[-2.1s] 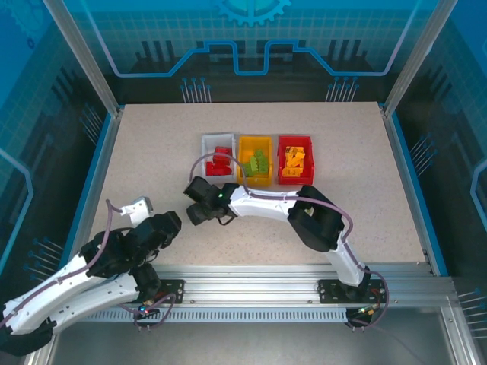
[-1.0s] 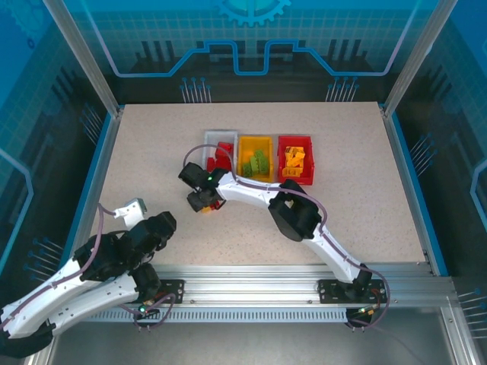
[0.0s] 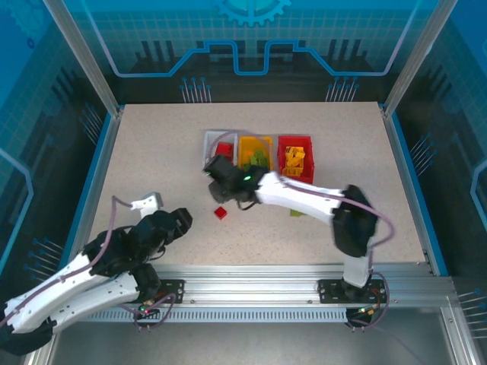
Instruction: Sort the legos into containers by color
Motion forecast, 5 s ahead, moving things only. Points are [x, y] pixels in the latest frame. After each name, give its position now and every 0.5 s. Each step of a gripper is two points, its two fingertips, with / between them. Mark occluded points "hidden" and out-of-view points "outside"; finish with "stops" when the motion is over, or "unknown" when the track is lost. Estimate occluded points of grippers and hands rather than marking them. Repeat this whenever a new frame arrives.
small red lego: [220, 213] hidden hidden [220, 213] [220, 213] [220, 213] hidden hidden hidden [223, 161] [223, 161]
robot's left gripper: [171, 221]/[187, 214] [242, 199]/[259, 198] [253, 205]/[271, 206] [212, 204]/[235, 202] [209, 219]/[231, 211] [215, 216]/[228, 210] [214, 210]/[222, 206] [211, 155]/[219, 152] [210, 155]/[224, 151] [229, 163]/[247, 160] [241, 211]/[258, 212]
robot's right gripper: [217, 190]/[225, 186] [299, 157]/[307, 158] [292, 158]/[306, 160] [270, 175]/[288, 171] [265, 216]/[282, 209] [266, 217]/[283, 211] [266, 216]/[283, 211] [257, 195]/[274, 191] [263, 185]/[282, 185] [306, 213]/[326, 216] [303, 222]/[320, 221]

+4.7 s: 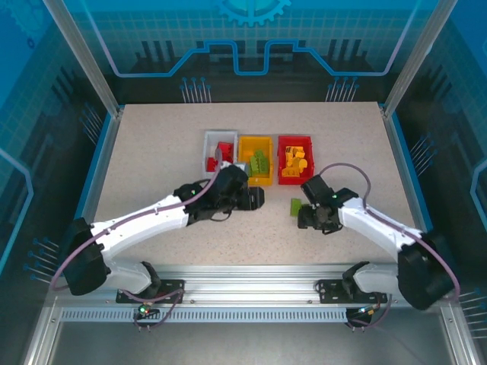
small green lego: [305, 208] hidden [306, 209] hidden hidden hidden hidden hidden hidden [251, 154] [251, 154]
robot's left gripper: [242, 195]/[260, 195] [237, 209]/[254, 209] [236, 208]/[253, 208] [236, 208]/[253, 207] [239, 207]/[257, 206] [224, 193]/[244, 191] [222, 199]/[243, 197] [232, 209]/[253, 208] [279, 216]/[299, 219] [284, 210]/[302, 215] [289, 205]/[296, 207]
robot's right gripper: [304, 222]/[324, 223] [299, 214]/[315, 213] [300, 207]/[312, 207] [306, 209]/[317, 210] [308, 207]/[315, 207] [257, 171]/[264, 170] [246, 151]/[256, 151] [254, 152]/[268, 150] [317, 203]/[335, 205] [336, 215]/[354, 220] [337, 217]/[355, 222]

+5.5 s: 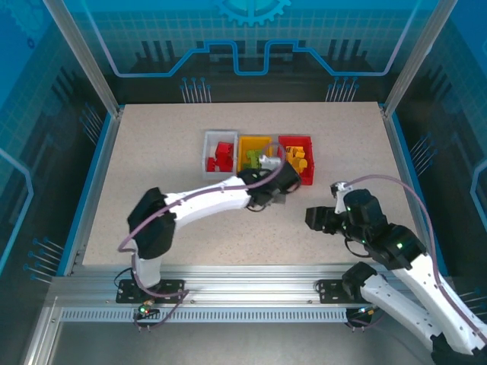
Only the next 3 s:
robot's left gripper: [266, 189]/[274, 190] [252, 163]/[259, 161] [252, 161]/[264, 158] [215, 166]/[240, 157] [144, 203]/[172, 195] [145, 186]/[172, 183] [151, 174]/[177, 171]
robot's right gripper: [308, 211]/[324, 211] [283, 192]/[298, 191] [281, 187]/[297, 186] [301, 183]/[330, 183] [331, 190]/[360, 192] [325, 176]/[353, 177] [321, 171]/[348, 170]

